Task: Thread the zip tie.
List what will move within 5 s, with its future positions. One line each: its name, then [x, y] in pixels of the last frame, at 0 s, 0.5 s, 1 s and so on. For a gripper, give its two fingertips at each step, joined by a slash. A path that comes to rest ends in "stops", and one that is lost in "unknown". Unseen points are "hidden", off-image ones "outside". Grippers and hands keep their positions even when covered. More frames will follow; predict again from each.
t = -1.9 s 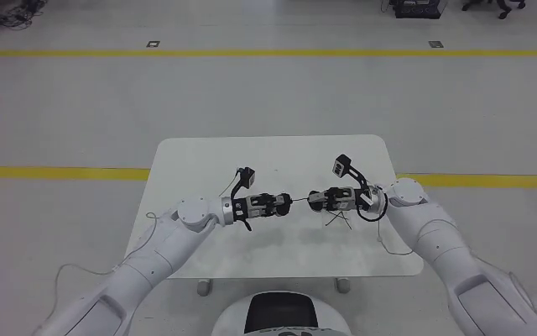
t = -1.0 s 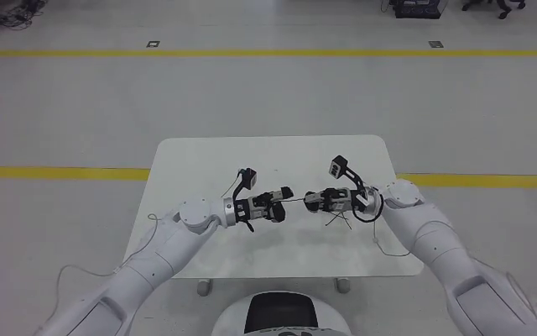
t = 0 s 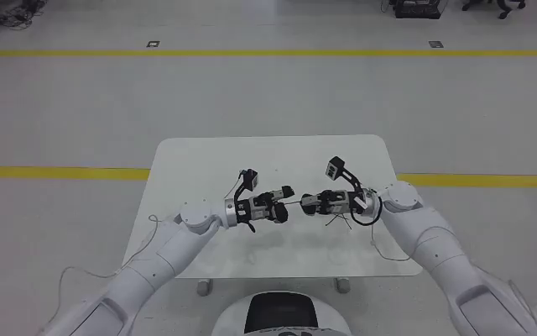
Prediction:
black zip tie: [289, 203] [288, 205] [286, 205] [285, 204] [284, 205] [284, 205] [284, 206] [284, 206] [283, 206] [280, 204] [277, 202]
robot's left gripper: [285, 214]/[290, 190] [285, 213]/[290, 189] [287, 212]/[291, 191] [291, 209]/[294, 196] [293, 206]/[294, 200] [294, 204]/[294, 203] [294, 204]/[294, 204] [294, 205]/[295, 203] [294, 204]/[294, 204] [293, 204]/[293, 204] [289, 201]/[289, 201]
robot's right gripper: [300, 204]/[300, 204] [298, 205]/[298, 205] [297, 205]/[297, 205] [297, 205]/[297, 206] [297, 206]/[297, 206] [297, 206]/[297, 207] [297, 206]/[297, 207] [296, 207]/[296, 207] [295, 207]/[295, 208] [297, 203]/[297, 208] [308, 187]/[306, 215]

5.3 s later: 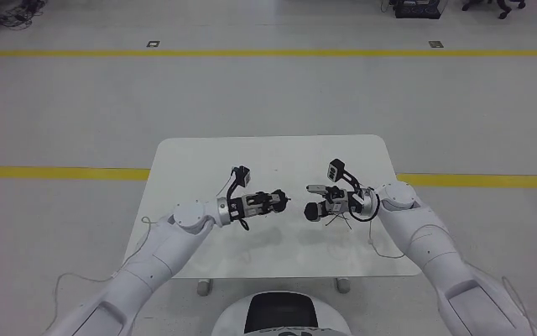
robot's right gripper: [309, 187]/[306, 215] [309, 187]/[306, 215] [313, 195]/[320, 209] [312, 194]/[323, 201] [314, 188]/[329, 189] [313, 200]/[335, 187] [315, 203]/[340, 183] [321, 201]/[345, 174] [327, 212]/[347, 178] [325, 215]/[343, 180] [332, 224]/[343, 184]

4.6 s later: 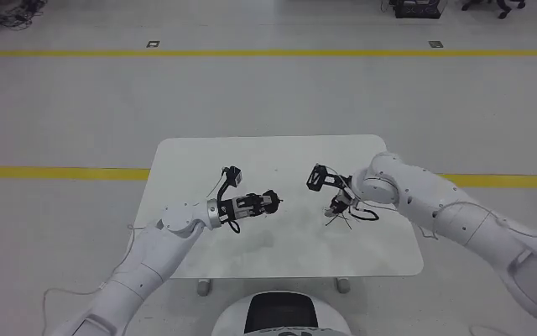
robot's right gripper: [326, 217]/[343, 181] [331, 225]/[343, 185] [334, 229]/[346, 190] [335, 223]/[342, 203] [333, 226]/[339, 209] [326, 229]/[331, 212] [321, 229]/[327, 211] [326, 227]/[331, 214] [326, 228]/[330, 215] [325, 228]/[329, 218] [328, 222]/[329, 221]

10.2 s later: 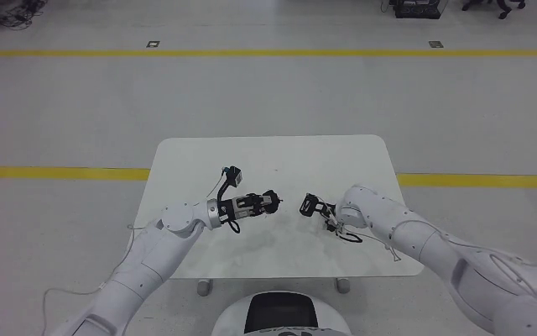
black zip tie: [331, 219] [331, 219] [331, 219] [331, 219] [331, 219] [330, 218] [330, 218] [329, 218] [328, 216] [328, 207] [328, 199]
robot's right gripper: [326, 227]/[331, 217] [327, 225]/[329, 219] [328, 221]/[328, 221] [330, 214]/[331, 213] [328, 211]/[328, 211] [324, 214]/[324, 214] [323, 218]/[326, 211] [323, 219]/[326, 213] [325, 216]/[325, 216] [325, 207]/[325, 207] [323, 199]/[323, 198]

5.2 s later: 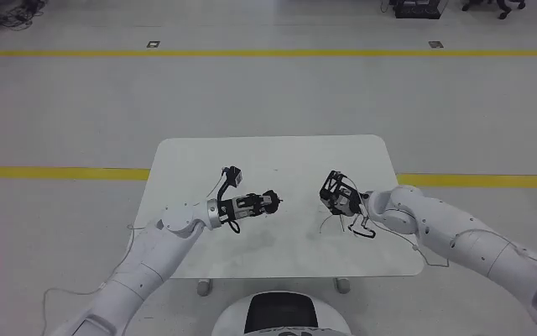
black zip tie: [268, 202] [269, 204] [272, 210] [276, 215] stops
black zip tie: [328, 197] [324, 192] [318, 192] [313, 194] [310, 197] [307, 200] [305, 201] stops
robot's left gripper: [278, 199]/[278, 199] [280, 201]/[280, 201] [284, 211]/[284, 210] [286, 211]/[286, 211] stops
robot's right gripper: [321, 199]/[321, 199] [317, 193]/[318, 192] [312, 191]/[312, 190] [309, 193]/[309, 193] [304, 198]/[305, 198] [302, 201]/[302, 200] stops

